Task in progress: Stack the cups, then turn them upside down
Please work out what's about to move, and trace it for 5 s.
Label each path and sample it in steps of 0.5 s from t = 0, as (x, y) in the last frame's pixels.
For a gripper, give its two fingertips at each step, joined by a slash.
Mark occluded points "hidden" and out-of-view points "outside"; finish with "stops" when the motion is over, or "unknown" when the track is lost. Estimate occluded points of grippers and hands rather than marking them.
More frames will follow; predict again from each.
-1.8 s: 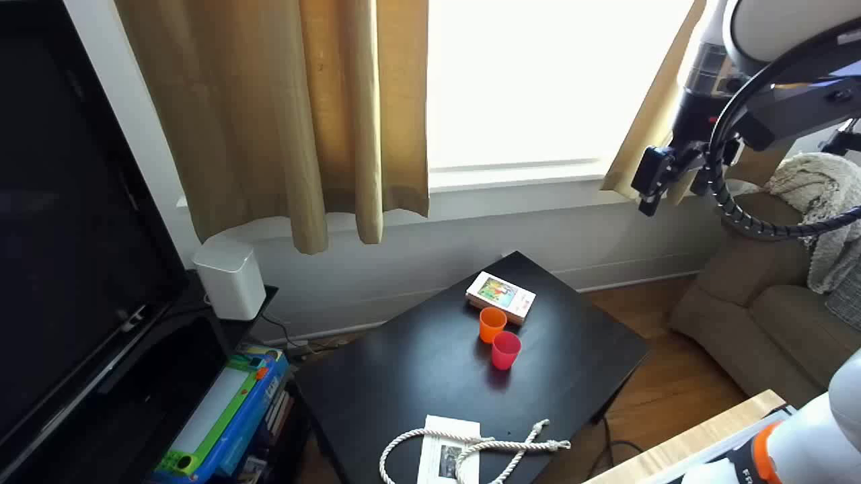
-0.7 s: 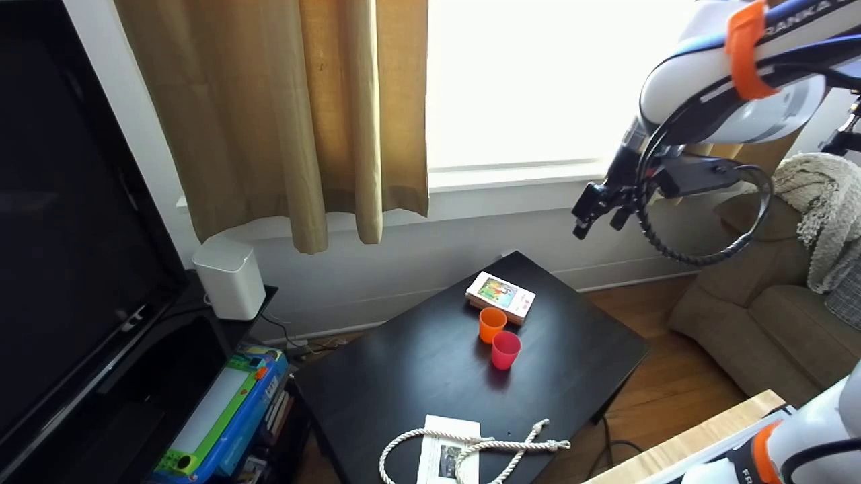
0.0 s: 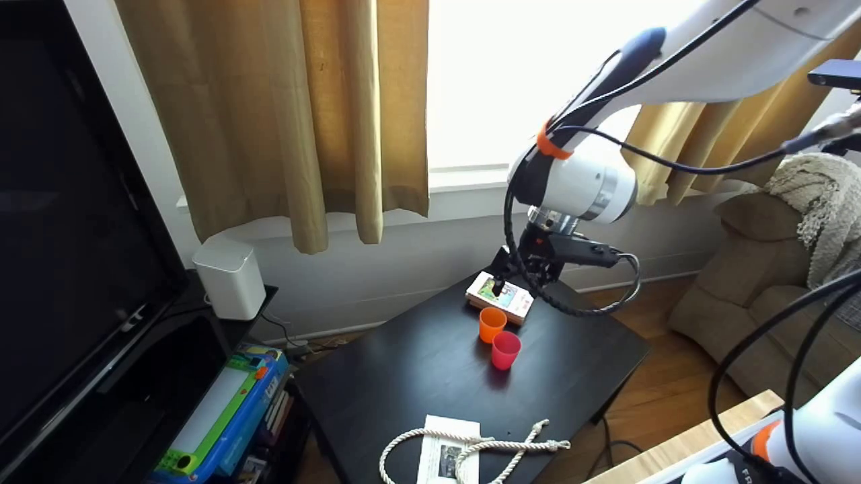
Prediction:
red plastic cup: (504, 351) (504, 351) (504, 351) (504, 351) (504, 351) (504, 351) (503, 351) (504, 350) (513, 337) (508, 307) (501, 304)
gripper: (531, 296)/(497, 295) (522, 304)/(489, 301) (545, 325)/(510, 322) (551, 344)/(516, 340) (534, 348)/(501, 343) (533, 352)/(504, 345) (522, 352)/(512, 349) (517, 350)/(515, 350) (526, 339)/(525, 339) (522, 308)/(521, 307) (512, 299)/(511, 298)

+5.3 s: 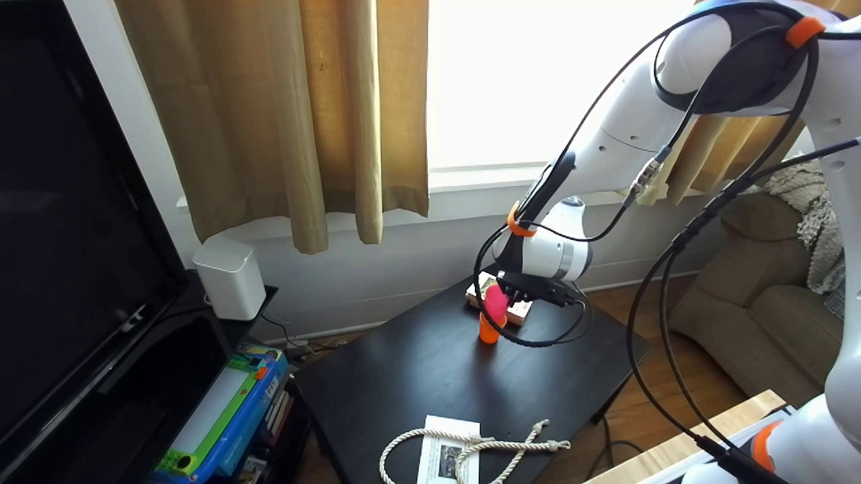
red plastic cup: (496, 304) (495, 310) (494, 314) (494, 319) (494, 320) (493, 321) (488, 319) (484, 319) (489, 319) hidden hidden
gripper: (510, 305)/(509, 305) (509, 312)/(508, 311) (511, 314)/(505, 312) (522, 319)/(499, 311) (524, 320)/(495, 310) (513, 322)/(499, 318) (502, 320)/(500, 320) (498, 322)/(496, 321) (498, 320)/(496, 319) (508, 315)/(506, 315) (516, 319)/(500, 318)

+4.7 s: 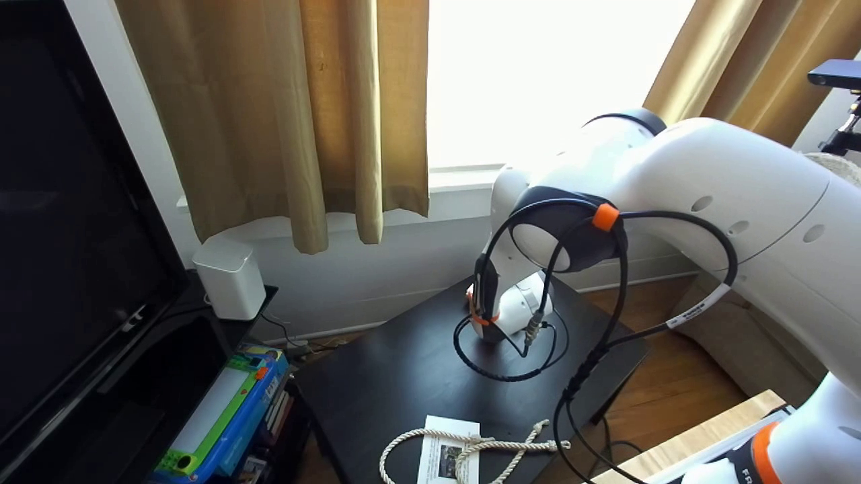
gripper: (509, 316)/(505, 315) (518, 320)/(497, 317) (522, 328)/(492, 325) (521, 339)/(491, 334) (517, 346)/(486, 341) (505, 319)/(474, 313) (505, 311)/(475, 306) (500, 311)/(471, 307) (497, 315)/(469, 311) (499, 322)/(471, 318) (497, 329)/(473, 325)

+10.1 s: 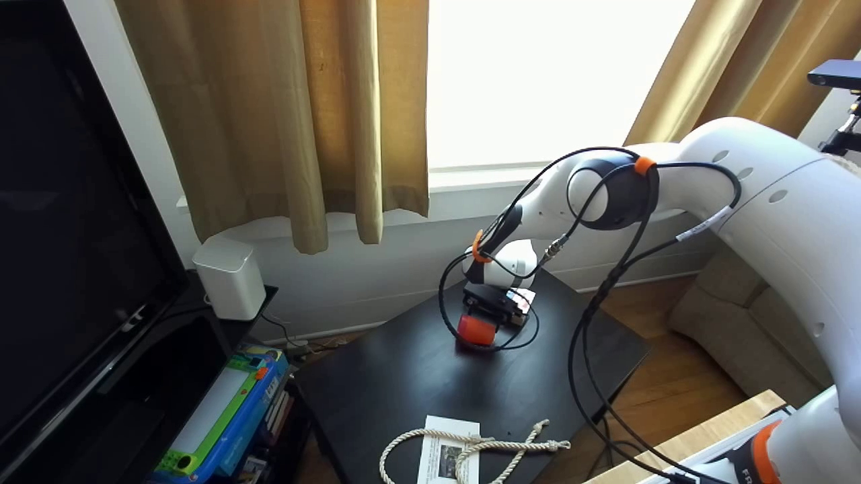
gripper: (496, 330)/(470, 318) (495, 331)/(470, 316) (492, 334)/(471, 316) (495, 337)/(477, 317) (501, 339)/(484, 319) (496, 333)/(481, 313) (485, 326)/(470, 305) (474, 328)/(457, 307) (474, 337)/(454, 318) (482, 334)/(458, 319) (491, 329)/(464, 319)

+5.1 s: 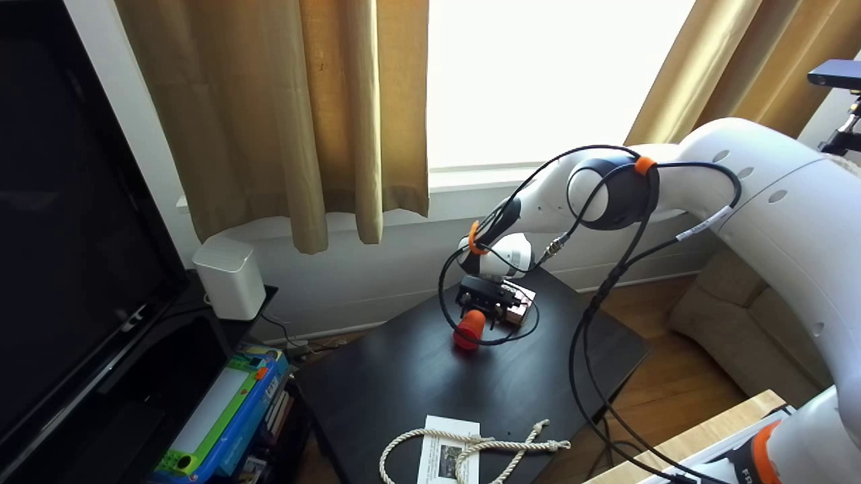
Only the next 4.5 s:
gripper: (491, 328)/(464, 318) (492, 324)/(466, 314) (489, 324)/(468, 316) (491, 328)/(466, 315) (486, 332)/(463, 316) (481, 331)/(464, 319) (478, 326)/(460, 315) (494, 313)/(474, 304) (503, 306)/(483, 297) (506, 307)/(486, 300)

